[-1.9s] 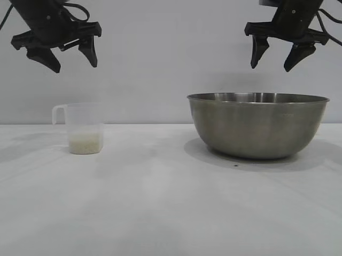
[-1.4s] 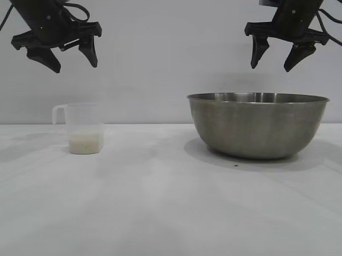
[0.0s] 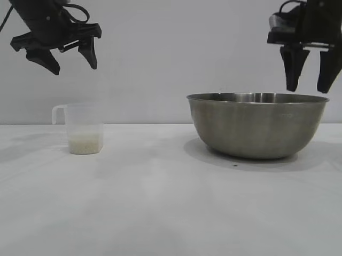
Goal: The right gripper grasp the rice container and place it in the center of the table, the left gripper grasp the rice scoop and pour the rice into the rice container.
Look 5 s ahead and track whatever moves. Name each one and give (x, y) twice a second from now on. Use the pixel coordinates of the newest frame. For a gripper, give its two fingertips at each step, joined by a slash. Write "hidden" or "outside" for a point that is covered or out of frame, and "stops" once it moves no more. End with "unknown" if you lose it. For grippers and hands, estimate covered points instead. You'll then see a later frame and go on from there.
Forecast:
stainless steel bowl: (258, 125) (255, 125) (245, 126) (207, 128) (199, 129) stops
right gripper: (291, 91)/(323, 92) (301, 102)/(319, 103) (301, 110)/(308, 111) (264, 112)/(272, 112) (251, 99)/(273, 101) (244, 83)/(283, 88) outside outside outside outside outside

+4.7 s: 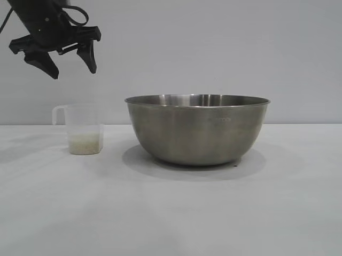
left gripper: (56, 78)/(94, 73) (55, 77)/(92, 74) (50, 75)/(86, 77) (42, 80)/(80, 81) (22, 79)/(66, 79) (1, 72)/(42, 68) (0, 79)/(18, 73) (0, 77)/(5, 68) (1, 113)/(6, 107) (4, 102)/(20, 99) (19, 109)/(31, 110)

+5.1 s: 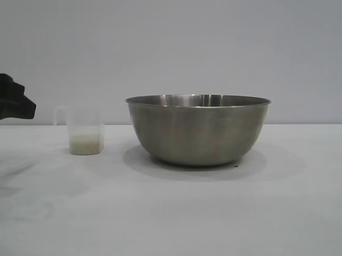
clear plastic measuring cup: (82, 129) (82, 129) (82, 129) (86, 129) (89, 129) (92, 129) (94, 129) (98, 97) (121, 53) (160, 37) (177, 47)
left gripper: (22, 111)/(34, 112) (42, 109)/(52, 112) (52, 115)/(59, 120) (60, 113)/(66, 116) (68, 111)/(73, 113) (76, 109)/(80, 109) (80, 112)/(85, 112) (83, 81)/(88, 81) (105, 34)/(103, 42) (152, 7)/(148, 12) (178, 10)/(174, 16)

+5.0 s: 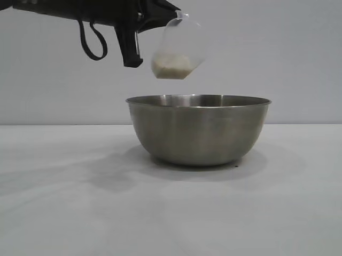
clear plastic measuring cup: (178, 49) (176, 53) (169, 56) (166, 55) (168, 55) (173, 54) (174, 52) (165, 35) (139, 11) (94, 32) (84, 54)
left gripper: (180, 11)/(176, 17) (185, 18)/(180, 24) (185, 20)/(178, 25) (186, 19)/(179, 25) (192, 22)/(184, 28) (200, 22)/(191, 28) (201, 20)/(192, 26) (185, 13)/(177, 17) (146, 6)/(141, 7) (104, 27)/(103, 32) (94, 44)/(95, 48)

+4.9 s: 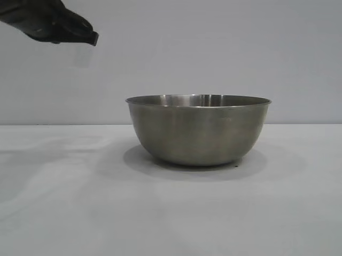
clear plastic measuring cup: (84, 45) (82, 96) (89, 130) stops
left gripper: (95, 37)/(96, 42) (90, 80)/(91, 84) (91, 114)/(94, 117) (76, 116)/(87, 121) (62, 117)/(80, 126) (34, 100)/(52, 103) (5, 78)/(17, 84) outside outside outside outside

